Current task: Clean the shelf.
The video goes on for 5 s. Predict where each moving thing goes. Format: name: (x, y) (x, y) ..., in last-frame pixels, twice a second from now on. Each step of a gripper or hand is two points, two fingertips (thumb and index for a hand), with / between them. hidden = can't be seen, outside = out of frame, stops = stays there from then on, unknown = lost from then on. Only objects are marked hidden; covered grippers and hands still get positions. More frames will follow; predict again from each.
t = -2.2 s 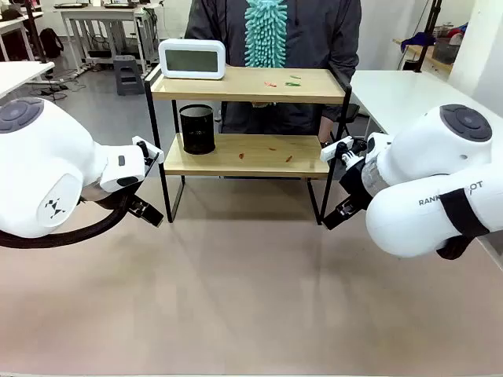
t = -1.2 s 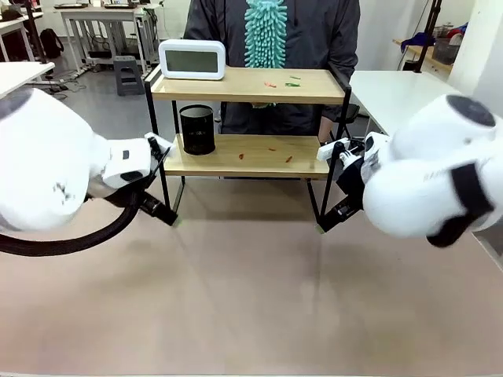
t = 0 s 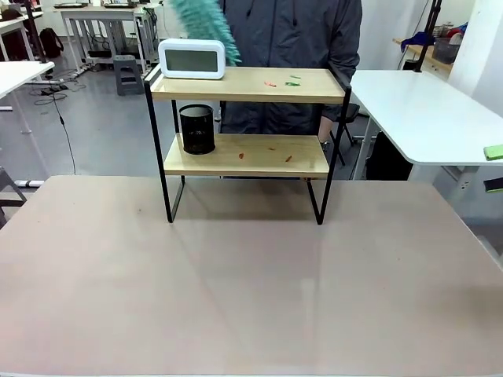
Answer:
teal microfiber duster: (200, 20) (154, 47) (127, 63) (128, 65) (128, 65) (126, 66) (126, 67) (125, 70) (97, 57) (40, 55) (14, 114)
human hand on the right: (317, 159)/(320, 171) (317, 159)/(320, 171) (317, 159)/(320, 171) (317, 159)/(320, 171) (316, 159)/(320, 171) (316, 159)/(319, 171) (315, 160)/(318, 172) (313, 161)/(317, 172) (307, 162)/(310, 174) (295, 164)/(298, 177) (290, 165)/(293, 178)
robot's left gripper: outside outside outside (34, 66)/(41, 109) (84, 51)/(93, 95) (92, 48)/(104, 91) (101, 57)/(108, 86) (108, 73)/(110, 79) (87, 69)/(88, 75) outside outside
robot's right gripper: (485, 188)/(486, 155) (495, 188)/(496, 155) stops

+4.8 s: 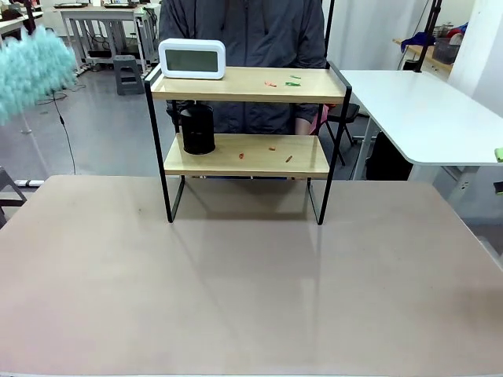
teal microfiber duster: (12, 88) (17, 152) (16, 140) (16, 140) (17, 142) (42, 152) (84, 167) (118, 180) (123, 183) (143, 185) (165, 167)
black mesh pen holder: (197, 129) (197, 129) (197, 129) (226, 107) (236, 43) (237, 17) (237, 22) (240, 26) (257, 25) (276, 27) (280, 26)
human hand on the left: outside outside (222, 111)/(178, 122) (234, 98)/(222, 111) (232, 34)/(233, 38) (228, 7)/(235, 6) (225, 14)/(236, 13) (226, 19)/(240, 17) (243, 17)/(258, 15) (262, 17)/(280, 16) (267, 18)/(284, 17)
human hand on the right: (290, 165)/(293, 178) (289, 165)/(292, 178) (293, 163)/(296, 175) (298, 161)/(301, 173) (293, 162)/(296, 175) (290, 163)/(293, 176) (289, 163)/(293, 176) (291, 163)/(294, 176) (301, 161)/(304, 174) (313, 160)/(316, 172) (316, 159)/(319, 171)
robot's left gripper: outside outside outside outside outside outside outside (56, 218)/(53, 215) (51, 218)/(49, 214) (99, 219)/(96, 216) (132, 195)/(128, 194)

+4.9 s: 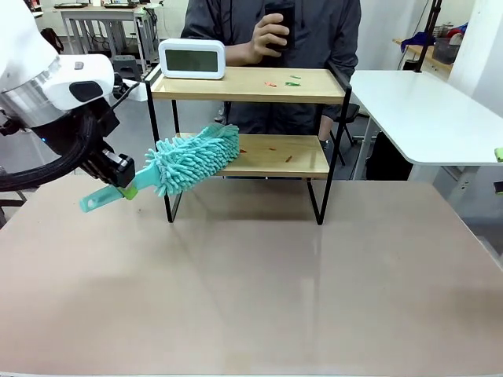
teal microfiber duster: (167, 167) (161, 164) (165, 152) (190, 155) (216, 157) (239, 160) (242, 172) (216, 171) (155, 146) (79, 113) (2, 79)
black mesh pen holder: (279, 26) (284, 25) (289, 23) (288, 25) (290, 28) (290, 29) (286, 30) (286, 31) (287, 33) stops
red paper clip: (241, 151) (240, 151) (240, 151) (240, 151) (262, 151) (286, 156) (302, 203) (304, 230) stops
small red paper clip: (272, 148) (272, 148) (272, 148) (272, 148) (275, 149) (288, 155) (306, 204) (307, 236) stops
red paper clip: (288, 159) (288, 159) (288, 159) (288, 159) (288, 159) (294, 160) (307, 202) (316, 232) stops
human hand on the left: (266, 18)/(283, 17) (272, 17)/(289, 16) (277, 16)/(294, 14) (273, 17)/(291, 16) (276, 19)/(293, 18) (276, 21)/(293, 21) (273, 22)/(289, 22) (272, 23)/(289, 24) (273, 25)/(289, 26) stops
robot's left gripper: (132, 197)/(128, 195) (129, 193)/(125, 191) (135, 181)/(130, 180) (165, 184)/(161, 183) (195, 189)/(191, 188) (212, 186)/(207, 185) (207, 193)/(204, 190) (148, 194)/(147, 191) (74, 166)/(75, 163) outside outside

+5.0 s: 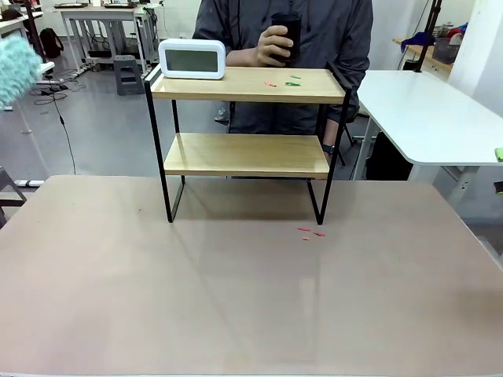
teal microfiber duster: (2, 79) (4, 107) (3, 103) (3, 102) (5, 78) (60, 24) (138, 44) (119, 38) (167, 51) (215, 65) (248, 73)
white digital clock: (192, 59) (192, 59) (192, 59) (221, 37) (242, 15) (235, 8) (237, 11) (233, 11) (249, 10) (265, 9) (278, 8)
black mesh pen holder: (286, 36) (226, 116) (206, 127) (202, 129) stops
pink paper clip: (270, 84) (270, 84) (270, 84) (270, 84) (270, 84) (270, 84) (270, 84) (270, 84) (280, 86) (290, 88) (297, 106)
green paper clip: (292, 84) (292, 84) (292, 84) (292, 84) (292, 84) (292, 84) (292, 84) (292, 84) (298, 85) (303, 85) (302, 101)
green paper clip: (296, 77) (296, 77) (296, 77) (296, 77) (296, 77) (296, 77) (296, 77) (296, 77) (302, 78) (309, 79) (316, 80)
human hand on the left: (272, 29)/(288, 30) (219, 101)/(214, 112) (210, 31)/(195, 36) (214, 13)/(215, 23) (230, 9)/(248, 13) (225, 2)/(246, 2) (226, 5)/(249, 5) (222, 5)/(245, 4) (239, 3)/(262, 3) (255, 1)/(279, 1) (268, 0)/(292, 0)
human hand on the right: (321, 163)/(322, 174) (320, 162)/(321, 174) (320, 161)/(321, 173) (318, 160)/(320, 172) (309, 161)/(312, 173) (297, 164)/(300, 178) (296, 165)/(298, 178) (296, 165)/(298, 178) (304, 164)/(307, 177) (313, 164)/(315, 175) (321, 163)/(322, 174)
robot's left gripper: outside outside outside outside outside (35, 32)/(31, 37) (109, 63)/(104, 67) (95, 58)/(94, 60) (173, 84)/(167, 86) (210, 93)/(205, 95) (233, 98)/(227, 99)

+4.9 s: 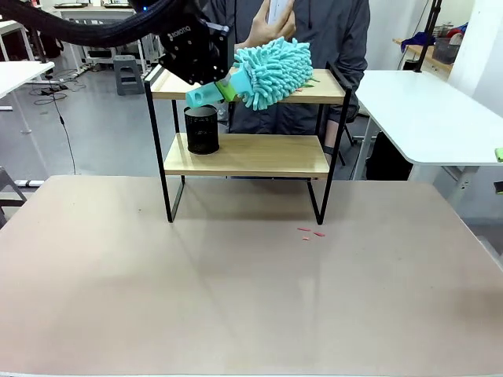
teal microfiber duster: (254, 76) (226, 59) (194, 41) (130, 24) (38, 28) (52, 28) (92, 33) (204, 65) (238, 81) (251, 82) (192, 31)
pink paper clip: (298, 90) (294, 170) (290, 235) stops
green paper clip: (307, 86) (281, 162) (259, 223) stops
green paper clip: (314, 79) (323, 85) (330, 90) (330, 90) (330, 90) (330, 90) (330, 90) (330, 90) (331, 90) hidden (363, 247)
robot's left gripper: (232, 98)/(227, 99) (208, 92)/(204, 92) (116, 58)/(116, 61) (79, 44)/(77, 47) outside outside (38, 50)/(34, 52) (164, 85)/(161, 86) (198, 99)/(194, 99) (202, 95)/(199, 95) (123, 52)/(123, 52)

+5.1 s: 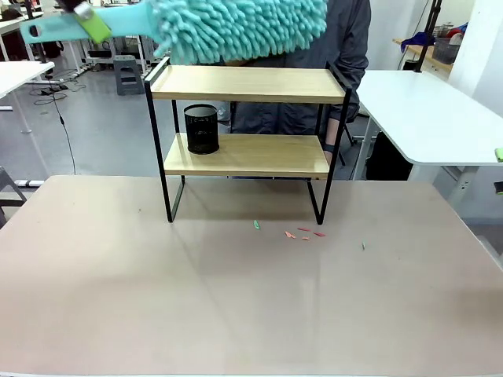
teal microfiber duster: (181, 21) (149, 14) (12, 24) (22, 63) (31, 102) (32, 102) (33, 102) (70, 78) (107, 54) (159, 69) (207, 117)
white digital clock: hidden hidden (281, 9) (237, 35) (192, 60) stops
human hand on the left: outside (273, 0)/(297, 4) (272, 0)/(296, 3) (225, 21)/(235, 30) (178, 42)/(174, 57) outside outside outside outside (231, 177)/(222, 181) outside
robot's left gripper: (108, 41)/(108, 42) (76, 34)/(76, 35) outside outside outside outside outside outside (75, 123)/(79, 123) (68, 112)/(72, 114) (90, 153)/(96, 156)
robot's right gripper: (495, 188)/(496, 155) (495, 188)/(496, 155) (495, 189)/(496, 155) (495, 189)/(496, 155) (494, 189)/(496, 156) (494, 189)/(496, 156) (495, 186)/(497, 153) (454, 44)/(471, 1) (389, 73)/(426, 39) (396, 59)/(430, 25) (333, 40)/(352, 12)

